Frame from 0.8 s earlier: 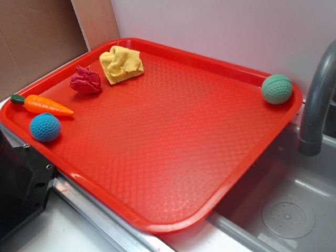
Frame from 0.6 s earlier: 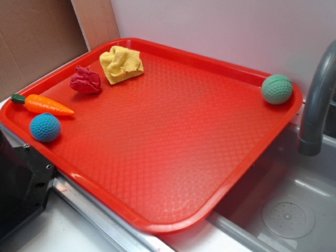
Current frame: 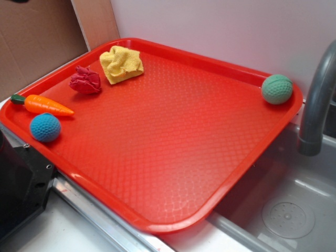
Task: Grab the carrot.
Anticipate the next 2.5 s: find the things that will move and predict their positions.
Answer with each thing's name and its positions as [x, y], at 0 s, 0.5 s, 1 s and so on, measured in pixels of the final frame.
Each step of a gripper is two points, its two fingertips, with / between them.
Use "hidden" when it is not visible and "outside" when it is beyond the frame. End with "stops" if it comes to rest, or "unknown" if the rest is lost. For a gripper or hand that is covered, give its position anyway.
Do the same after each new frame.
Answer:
orange toy carrot: [42, 105] [42, 105] [42, 105] [42, 105] [44, 104] [52, 101]
robot's right gripper: outside [0, 16]/[42, 13] [11, 69]/[54, 52] [25, 101]/[59, 80] [34, 112]/[62, 94] [40, 112]/[60, 98]

